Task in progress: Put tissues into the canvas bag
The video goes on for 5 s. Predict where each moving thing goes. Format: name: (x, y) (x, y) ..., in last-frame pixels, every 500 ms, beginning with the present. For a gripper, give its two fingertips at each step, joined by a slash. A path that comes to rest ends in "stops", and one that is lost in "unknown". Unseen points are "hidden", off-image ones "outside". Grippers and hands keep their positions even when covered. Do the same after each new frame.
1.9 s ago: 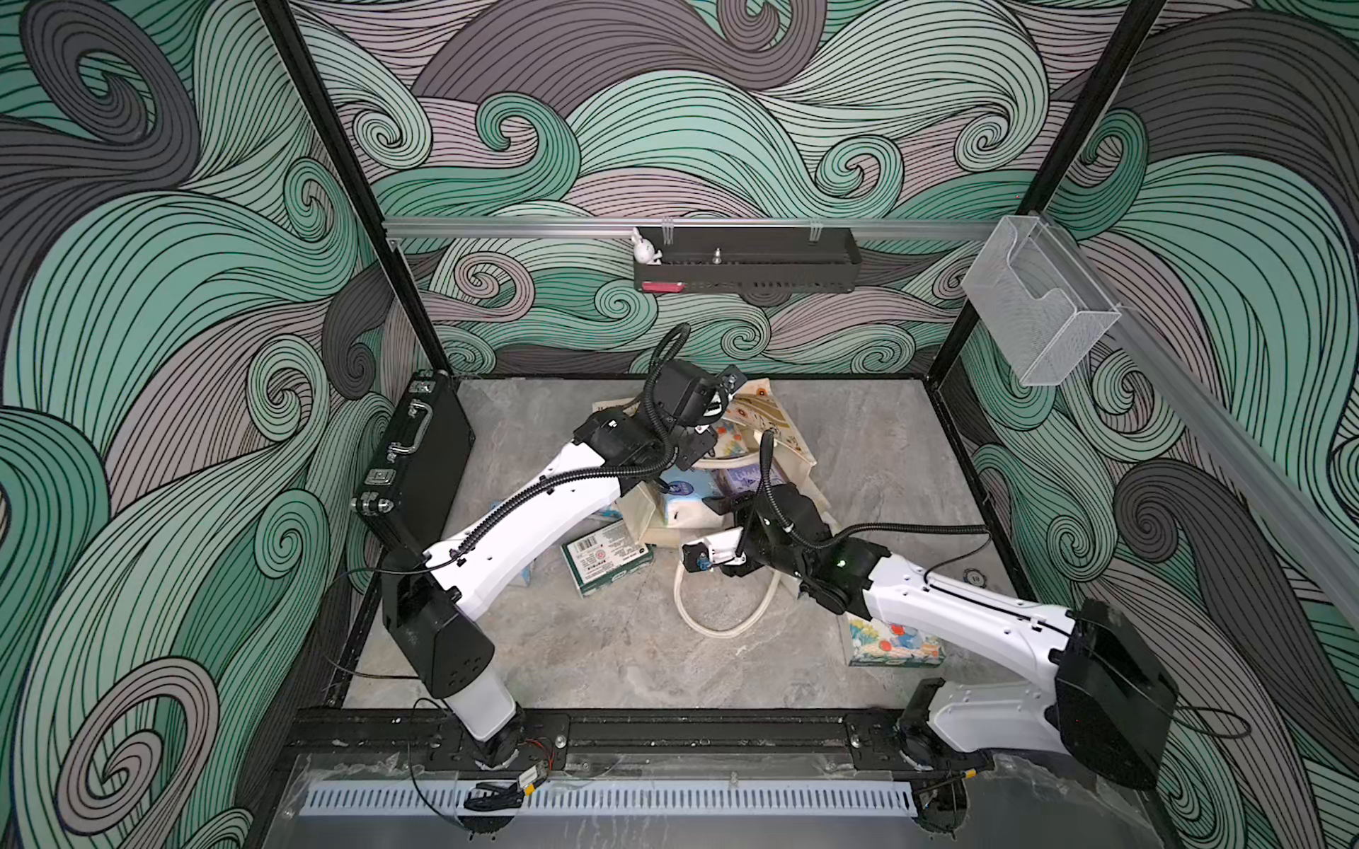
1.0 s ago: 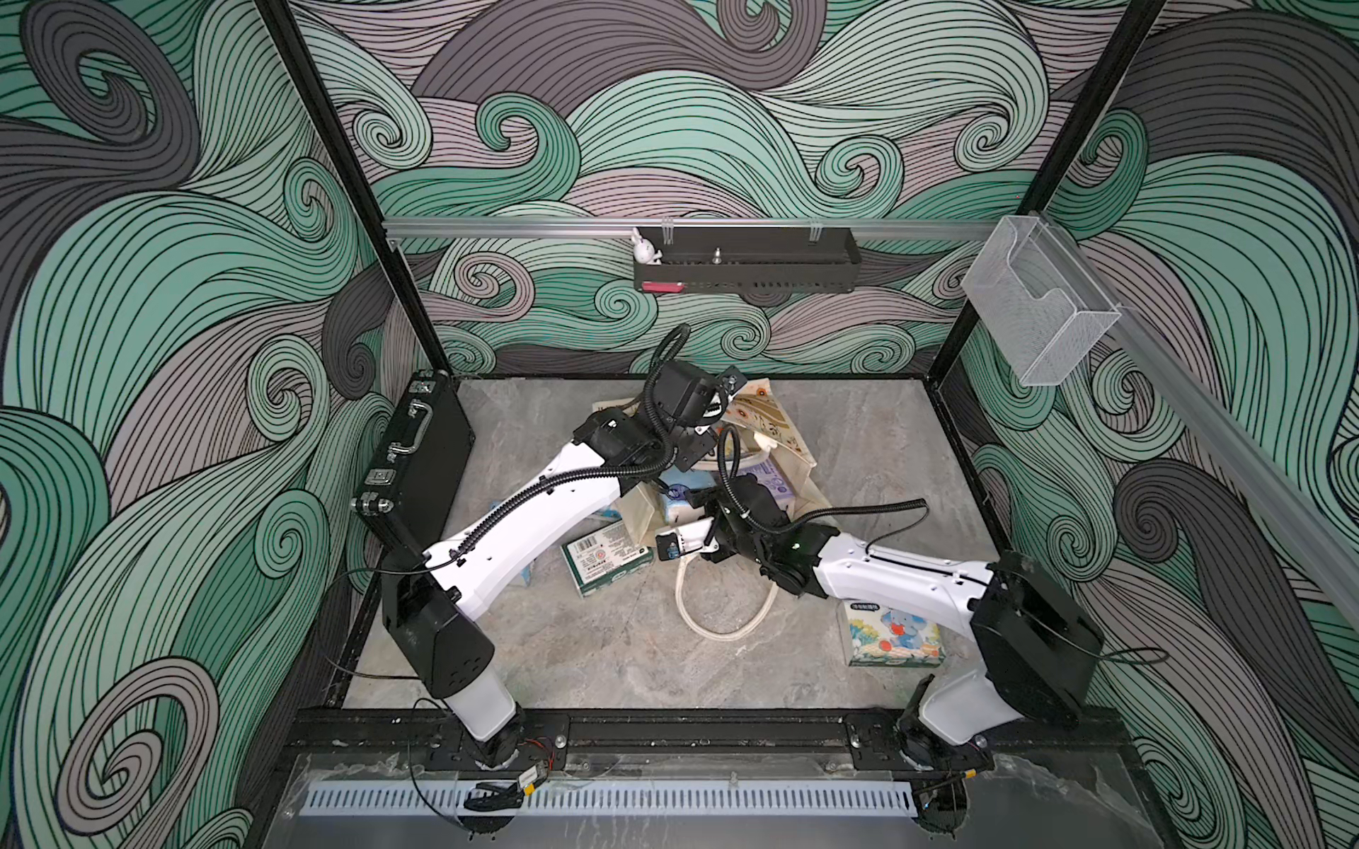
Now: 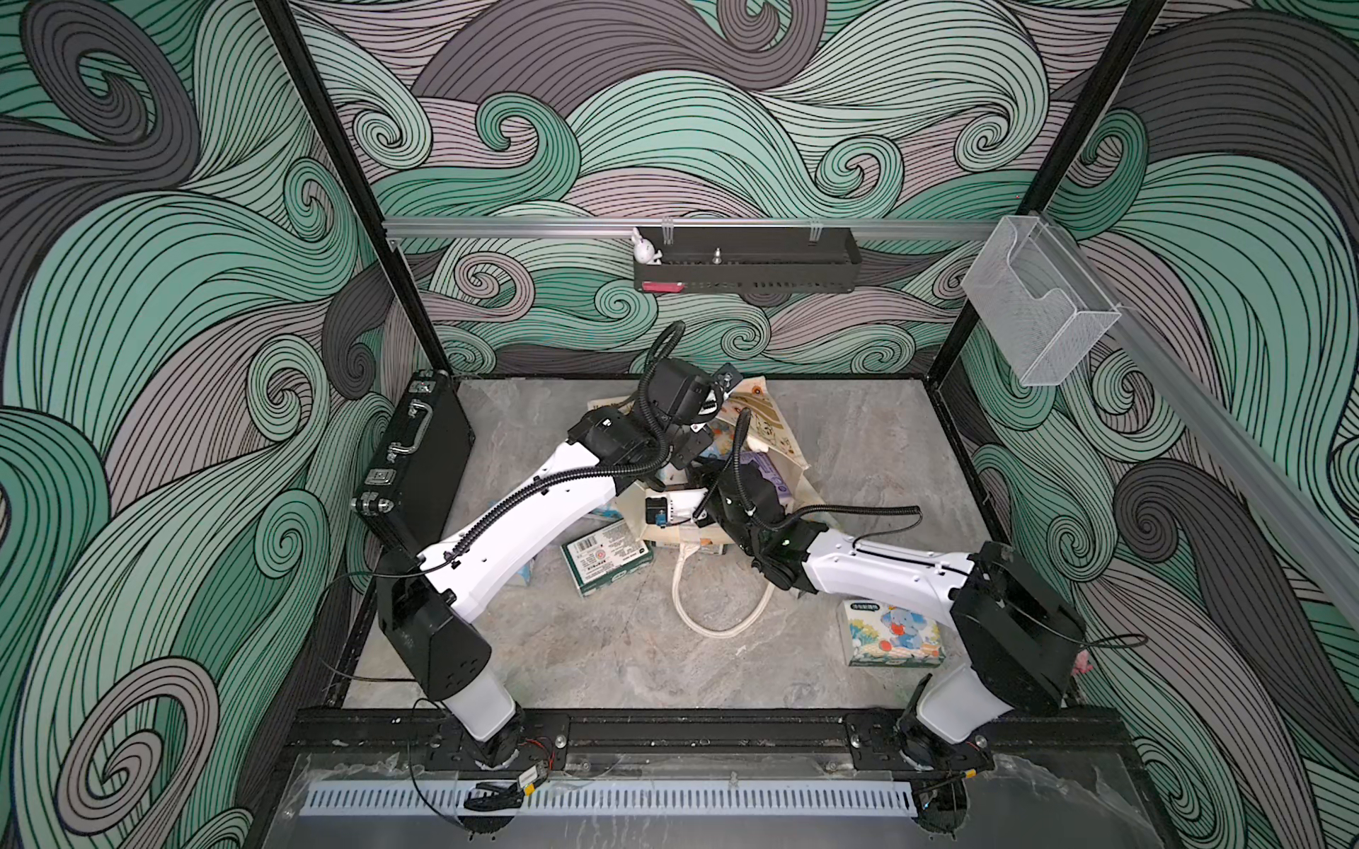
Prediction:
floral canvas tote bag: (711, 465) (673, 439) (679, 452) (688, 464) stops
green tissue pack with white label: (607, 554) (582, 565) stops
purple tissue pack: (760, 478) hidden hidden hidden (729, 502) (723, 493) (726, 488) stops
robot's right gripper: (685, 468)/(686, 454) (665, 455)/(666, 442) (688, 460)/(692, 447) (712, 468)/(717, 454) (689, 458)/(691, 445) (682, 465)/(693, 428) (742, 514)/(767, 482) (736, 521)/(754, 546) (728, 501)/(735, 536) (731, 486)/(738, 520) (735, 486)/(738, 500)

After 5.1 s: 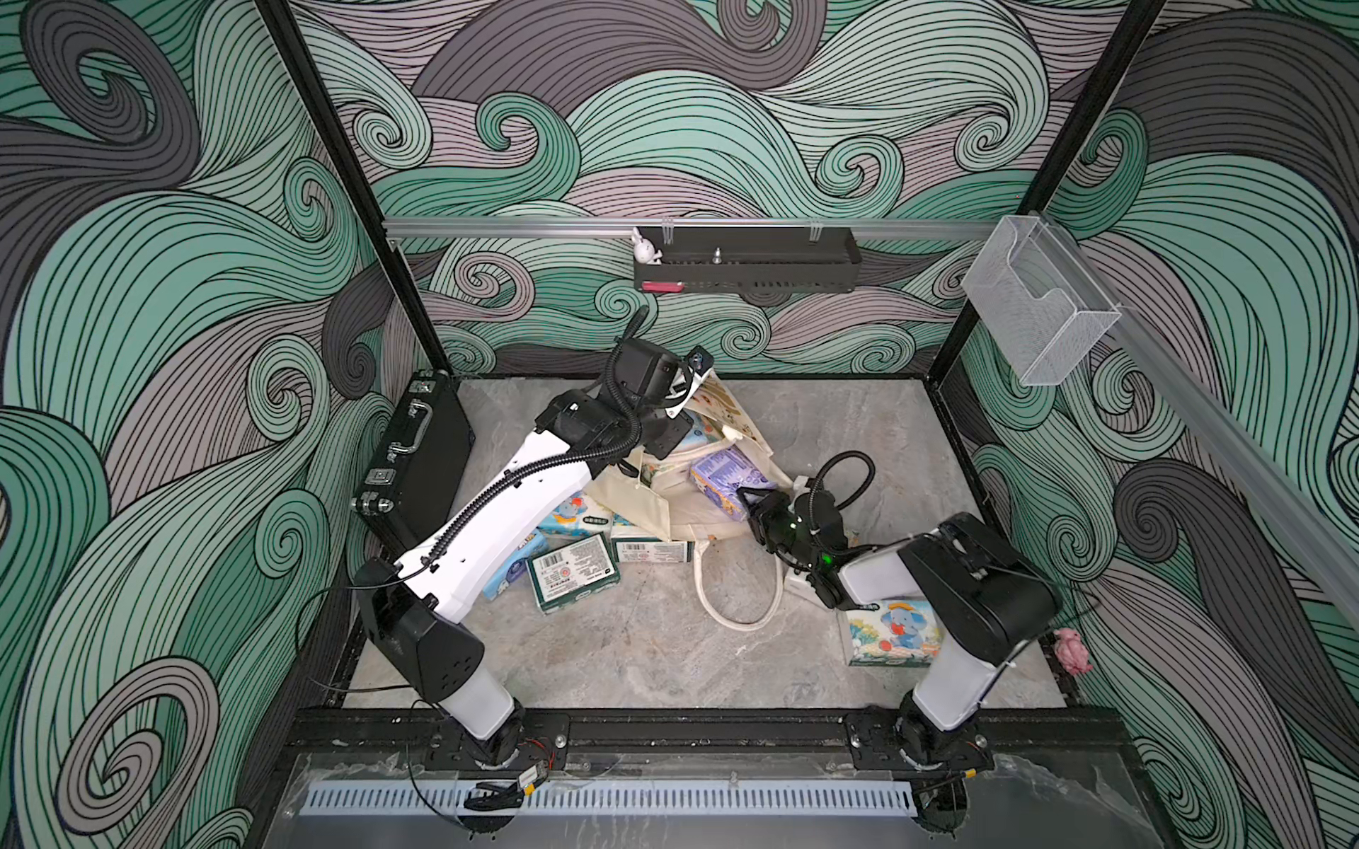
floral canvas tote bag: (690, 463) (694, 463) (708, 472) (711, 479) (714, 489) (721, 497) (726, 501) stops
purple tissue pack: (730, 482) (745, 499) (724, 499) (699, 483) (692, 466) (707, 457) (720, 454) (706, 464) (688, 483) stops
robot's left gripper: (669, 411)/(671, 413) (676, 408)/(678, 410) (698, 415)/(700, 417) (701, 421)/(703, 423) (704, 422)/(706, 423) (700, 416)/(701, 418) (706, 421)/(708, 423) (706, 424)/(708, 426) stops
robot's right gripper: (739, 490)/(743, 503) (759, 515)/(774, 511) (750, 514)/(762, 496) (716, 505)/(722, 488) (688, 464)/(693, 449) (721, 464)/(727, 449) (721, 462)/(727, 447) (696, 476)/(702, 460) (700, 496)/(707, 479) (715, 512)/(726, 485) (751, 528)/(752, 527)

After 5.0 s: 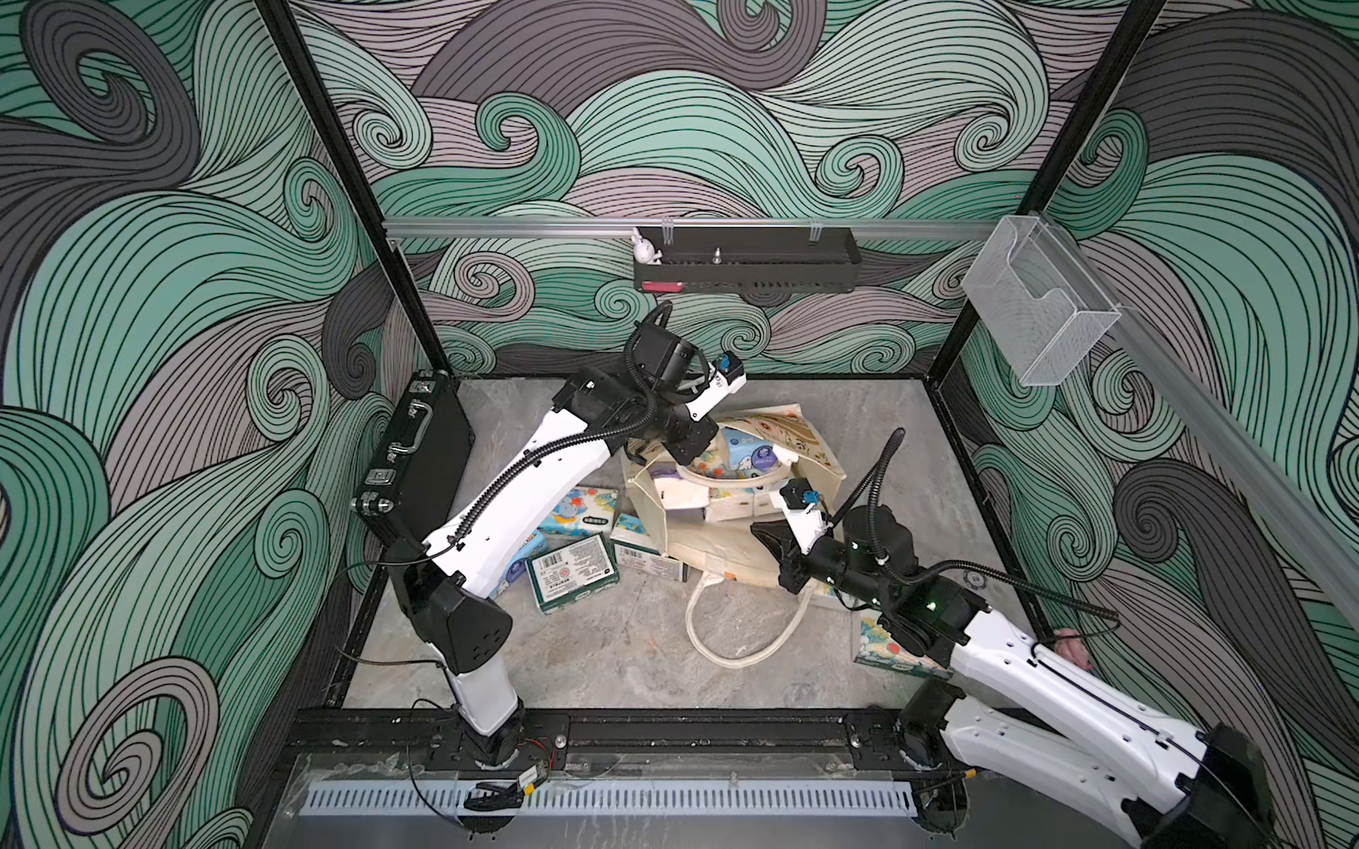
floral canvas tote bag: (735, 495) (745, 452) (745, 460) stops
green tissue pack with white label: (575, 569) (575, 569) (575, 569) (575, 569) (575, 569) (575, 571) (572, 581) (565, 603) (565, 604) (579, 603) (605, 606)
purple tissue pack: (684, 488) (694, 448) (696, 448) hidden hidden hidden hidden hidden hidden hidden hidden
robot's left gripper: (705, 429)/(711, 435) (726, 380)/(728, 381) (708, 362)/(741, 387) (574, 412)/(637, 426) (539, 555)/(595, 542) (555, 540)/(599, 524) (580, 537)/(616, 518) (567, 562)/(605, 538) (505, 601)/(538, 576) (540, 610)/(565, 590) (570, 619)/(589, 606)
robot's right gripper: (751, 528)/(752, 527) (783, 525)/(787, 523) (820, 511)/(846, 509) (787, 554)/(809, 548) (718, 598)/(738, 586) (701, 608)/(722, 596) (714, 612)/(735, 600) (701, 632)/(722, 619) (628, 610)/(661, 603) (625, 609)/(657, 608) (652, 621)/(684, 619)

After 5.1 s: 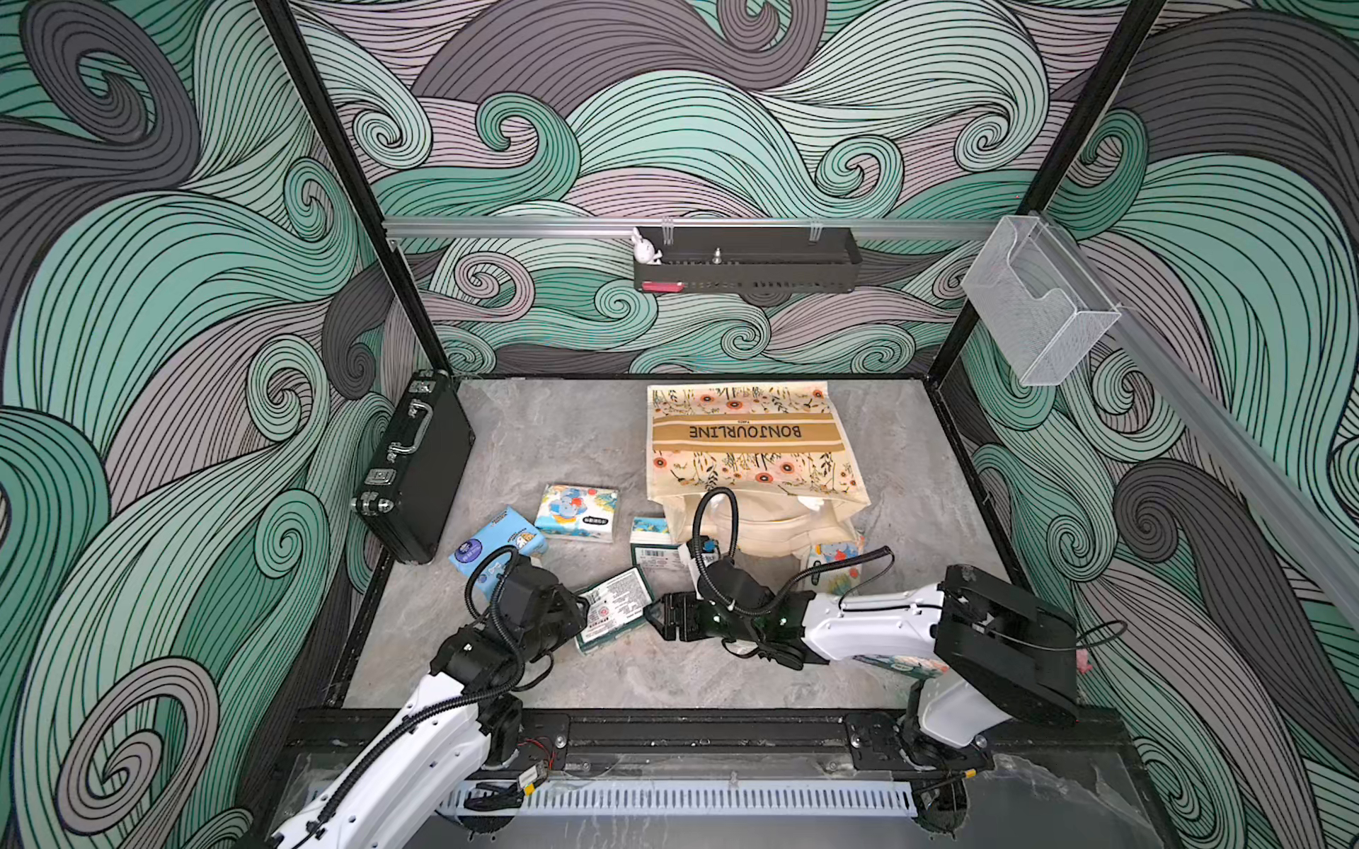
green tissue pack with white label: (612, 607) (617, 614) (632, 617) (640, 621) (641, 622) (645, 621) (663, 618) (803, 570) (903, 535) (930, 530) (940, 534)
robot's left gripper: (571, 620)/(587, 608) (578, 621)/(590, 613) (594, 617)/(606, 611) (603, 618)/(615, 613) (608, 616)/(619, 612) (609, 617)/(621, 612) (604, 621)/(632, 609) (627, 518)/(652, 522) (680, 489)/(688, 532) (707, 492)/(698, 527) (728, 532)/(711, 552)
robot's right gripper: (645, 611)/(677, 607) (632, 615)/(660, 611) (658, 633)/(689, 627) (661, 619)/(692, 625) (646, 613)/(669, 622) (649, 629)/(671, 632) (669, 623)/(684, 621) (810, 587)/(822, 573) (918, 553)/(941, 542) (934, 555)/(959, 543) (943, 558)/(967, 546)

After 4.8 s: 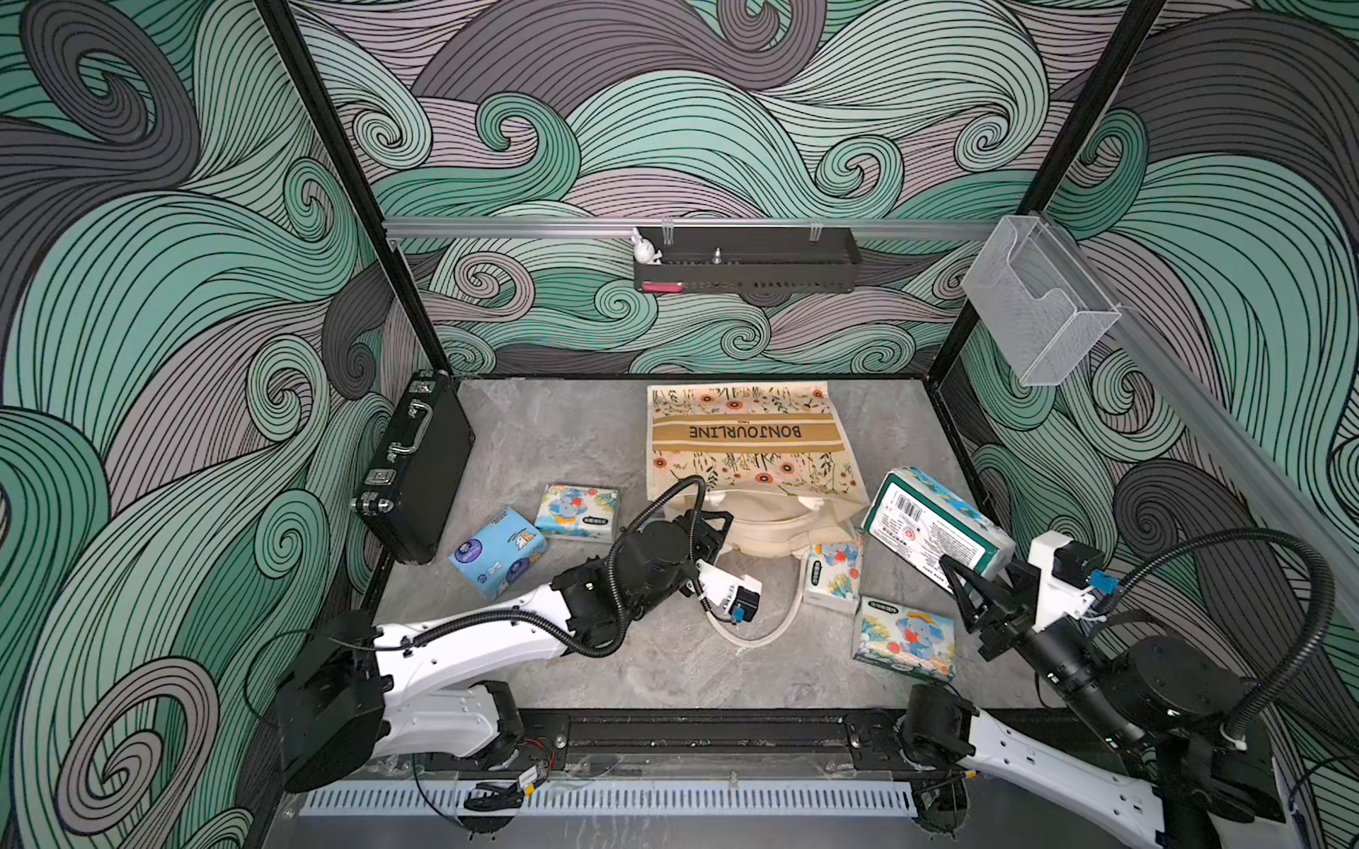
floral canvas tote bag: (752, 465) (752, 465) (752, 465) (752, 465) (752, 465) (750, 465) (746, 462) (740, 456) (738, 473) (738, 492) (745, 490)
green tissue pack with white label: (936, 533) (944, 536) (952, 539) (955, 539) (957, 539) (959, 539) (958, 539) (956, 541) (944, 545) (909, 561) (809, 605)
teal and white tissue pack: hidden hidden hidden hidden (669, 541) hidden hidden (663, 554) (652, 565) (641, 575) (641, 575)
robot's left gripper: (727, 512)/(715, 538) (737, 520)/(712, 540) (743, 494)/(727, 523) (739, 512)/(722, 535) (739, 494)/(718, 513) (727, 487)/(705, 507) (717, 482)/(693, 510) (705, 470)/(694, 483) (720, 497)/(717, 500) (733, 491)/(732, 496) (756, 472)/(757, 477)
robot's right gripper: (940, 557)/(964, 545) (954, 560)/(977, 549) (959, 565)/(982, 553) (959, 565)/(981, 553) (963, 566)/(985, 554) (965, 567)/(987, 554) (963, 567)/(985, 555) (961, 569)/(983, 556) (961, 569)/(983, 556) (921, 584)/(940, 566) (829, 629)/(840, 600)

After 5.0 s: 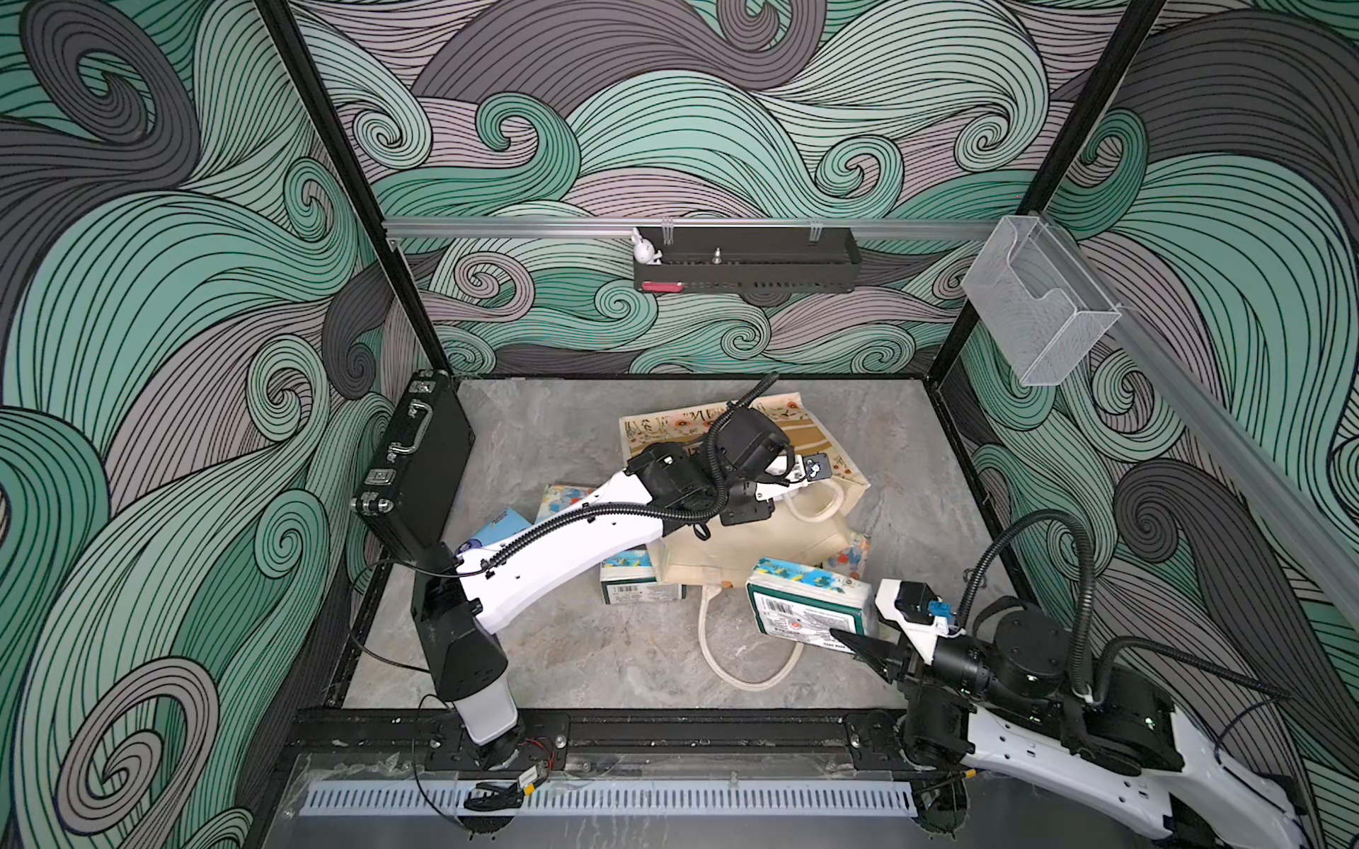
floral canvas tote bag: (745, 490) (747, 492) (737, 497) (727, 499) (718, 501) (717, 501) (711, 502) (705, 503) (705, 503) (708, 497) (710, 490)
green tissue pack with white label: (809, 605) (754, 560) (720, 520) hidden hidden hidden (733, 490) hidden hidden hidden hidden
robot's left gripper: (756, 472)/(757, 477) (761, 456)/(763, 461) (755, 462)/(756, 467) (748, 459)/(749, 464) (745, 454)/(746, 459) (736, 442)/(739, 447) (669, 386)/(705, 408) (652, 436)/(684, 487) (679, 509)/(681, 564) (681, 526)/(681, 528) (683, 475)/(689, 520)
robot's right gripper: (829, 629)/(840, 600) (776, 584)/(785, 561) (731, 526)/(729, 508) (676, 502)/(670, 482) (665, 493)/(657, 456) (707, 541)/(716, 491) (751, 531)/(776, 484) (780, 536)/(808, 502) (799, 552)/(828, 529) (797, 569)/(826, 549) (795, 578)/(826, 556)

